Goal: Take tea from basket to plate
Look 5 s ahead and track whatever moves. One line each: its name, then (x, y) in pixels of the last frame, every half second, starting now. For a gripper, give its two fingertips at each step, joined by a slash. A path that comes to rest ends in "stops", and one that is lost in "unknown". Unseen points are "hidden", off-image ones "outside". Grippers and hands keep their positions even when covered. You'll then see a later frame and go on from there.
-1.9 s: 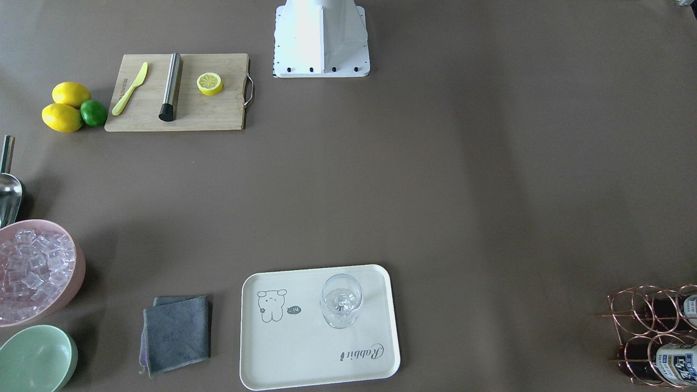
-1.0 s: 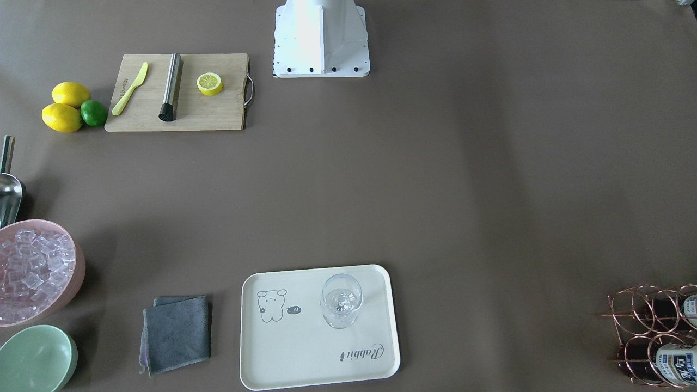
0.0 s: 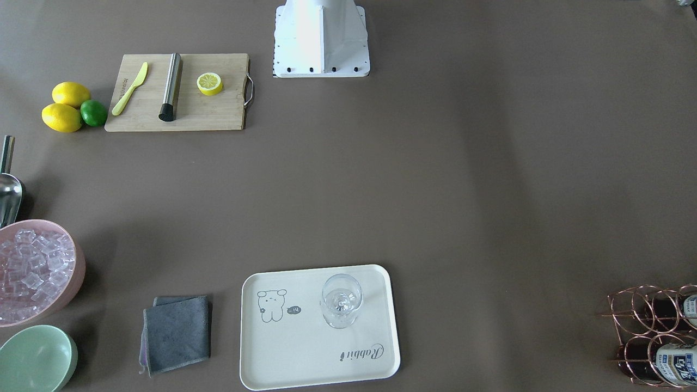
robot's right gripper: outside outside outside outside (24, 170)/outside (53, 161)/(18, 200) (108, 155)/(81, 202) (130, 152)/(106, 199) (112, 176)/(85, 221) (96, 190)/(68, 233) (81, 210)/(49, 251)

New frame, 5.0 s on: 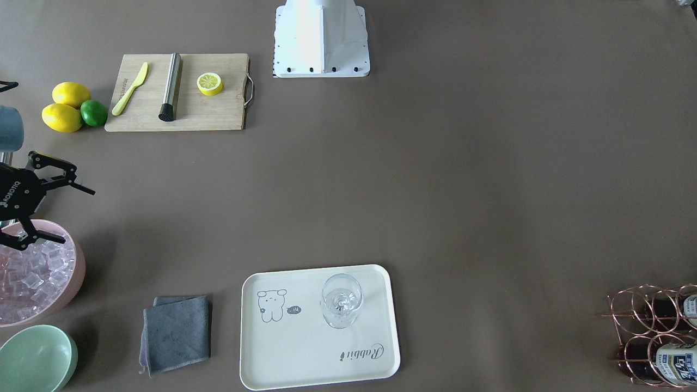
copper wire basket: (660, 334) (660, 334) (660, 334) (660, 334) (660, 334) (660, 334) (660, 334) (660, 334) (660, 327) (650, 272) (631, 242)
tea bottle with white cap: (667, 360) (667, 360) (667, 360) (667, 360) (667, 360) (667, 360) (667, 360) (667, 360) (666, 355) (655, 301) (628, 271)
tea bottle with white cap: (677, 311) (677, 311) (677, 311) (677, 311) (677, 311) (677, 311) (677, 311) (678, 311) (678, 305) (673, 249) (645, 216)
robot's right gripper: (80, 212)/(47, 253) (108, 211)/(77, 256) (152, 179)/(129, 225) (190, 159)/(168, 205) (221, 150)/(200, 195) (230, 144)/(212, 189) (233, 143)/(216, 187) (236, 130)/(220, 175) (233, 128)/(216, 174) (233, 122)/(216, 169) (230, 119)/(213, 165)

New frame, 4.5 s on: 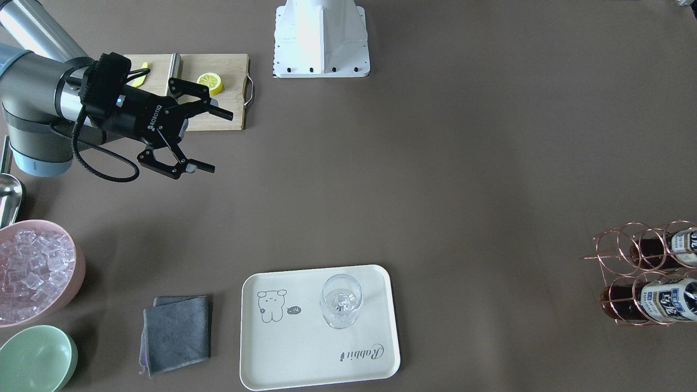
copper wire basket: (650, 272) (631, 242) (613, 212) (574, 187) (484, 174) (394, 162) (327, 152) (321, 152) stops
tea bottle with white cap: (656, 302) (628, 271) (600, 241) (553, 214) (456, 198) (359, 182) (288, 170) (281, 170) (277, 167) (277, 161) (277, 159)
tea bottle with white cap: (673, 249) (646, 216) (619, 183) (574, 156) (485, 147) (395, 138) (329, 132) (321, 132) stops
tea bottle with white cap: hidden hidden hidden (638, 189) (543, 181) (447, 173) (377, 168) (369, 167) (363, 165) (362, 159) (362, 158)
robot's left gripper: outside outside (689, 126)/outside (582, 122)/(594, 130) (461, 106)/(467, 114) (376, 102)/(379, 110) (332, 93)/(334, 100) (319, 95)/(320, 101) (317, 99)/(318, 105) stops
robot's right gripper: (233, 122)/(216, 169) (230, 119)/(213, 165) (229, 119)/(212, 166) (228, 120)/(211, 167) (226, 121)/(208, 167) (221, 120)/(203, 166) (211, 117)/(193, 162) (208, 116)/(190, 162) (209, 117)/(191, 163) (214, 117)/(197, 162) (239, 107)/(227, 152)

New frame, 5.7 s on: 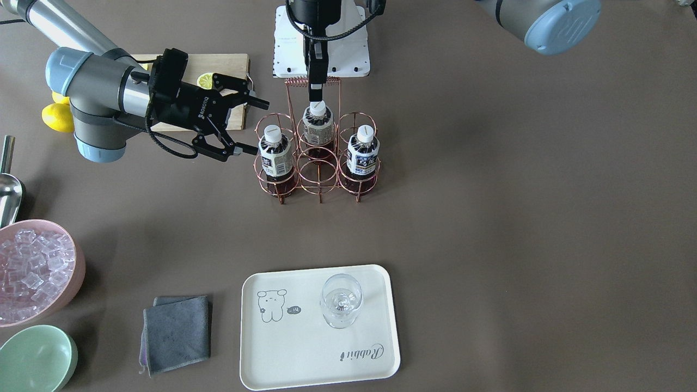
copper wire basket: (318, 150) (318, 150) (318, 150) (318, 150) (319, 149) (319, 150) (320, 150) (320, 150) (320, 151) (320, 152) (347, 163)
tea bottle with white cap: (277, 159) (277, 159) (277, 159) (277, 159) (279, 154) (274, 147) (270, 139) (263, 138) (247, 164) (231, 190) (230, 218)
tea bottle with white cap: (317, 131) (317, 131) (318, 131) (318, 131) (320, 131) (321, 131) (321, 131) (321, 131) (321, 132) (320, 132) (348, 142)
tea bottle with white cap: (362, 158) (362, 158) (362, 158) (362, 158) (363, 160) (363, 160) (363, 160) (364, 160) (364, 160) (365, 160) (393, 173)
robot's left gripper: (314, 100)/(315, 106) (314, 99)/(315, 105) (315, 99)/(316, 105) (317, 100)/(318, 106) (318, 100)/(320, 107) (320, 101)/(321, 107) (321, 101)/(322, 107) (322, 101)/(323, 107) (322, 102)/(323, 108) (325, 104)/(326, 110) (342, 109)/(343, 115)
robot's right gripper: (274, 113)/(263, 152) (286, 114)/(275, 151) (282, 119)/(272, 153) (276, 131)/(271, 147) (278, 129)/(274, 143) (278, 123)/(273, 136) (274, 117)/(269, 130) (265, 100)/(259, 115) (237, 95)/(228, 113) (219, 165)/(206, 183) (256, 243)/(241, 260)

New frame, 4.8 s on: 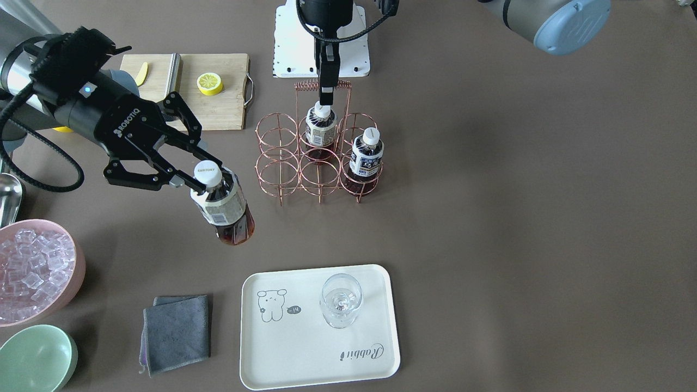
copper wire basket: (320, 152) (377, 174) (434, 196) (490, 218) (573, 261) (655, 304) (666, 319) (663, 324) (660, 324) stops
tea bottle with white cap: (222, 204) (239, 235) (256, 265) (272, 296) stops
tea bottle with white cap: (320, 133) (379, 153) (438, 173) (497, 193) (584, 235) (672, 278) (683, 295) (679, 301) (677, 300) stops
tea bottle with white cap: (365, 160) (425, 187) (486, 213) (546, 240) hidden hidden hidden hidden hidden hidden hidden
robot's left gripper: (330, 106)/(331, 112) (371, 115)/(373, 122) (464, 139)/(467, 147) (607, 187)/(615, 197) outside outside outside outside outside outside outside
robot's right gripper: (237, 214)/(222, 233) (269, 260)/(255, 276) (268, 269)/(255, 284) (271, 267)/(257, 282) (278, 256)/(252, 284) (283, 239)/(248, 279) (281, 207)/(249, 249) (230, 177)/(200, 222) (146, 162)/(113, 199) (42, 138)/(3, 167) outside

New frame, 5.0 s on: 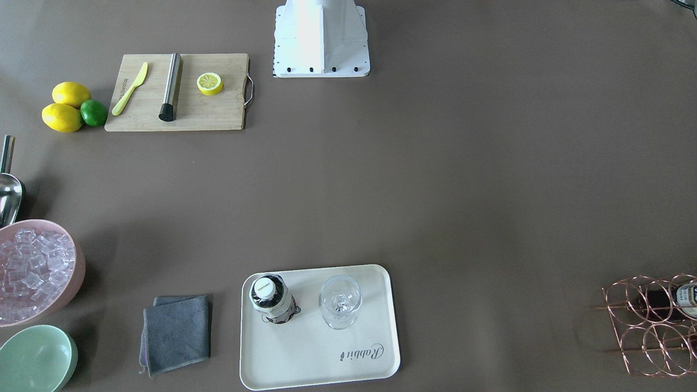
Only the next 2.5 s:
robot's left gripper: outside outside outside outside/(684, 181) (695, 144)/(672, 159) outside/(673, 140)

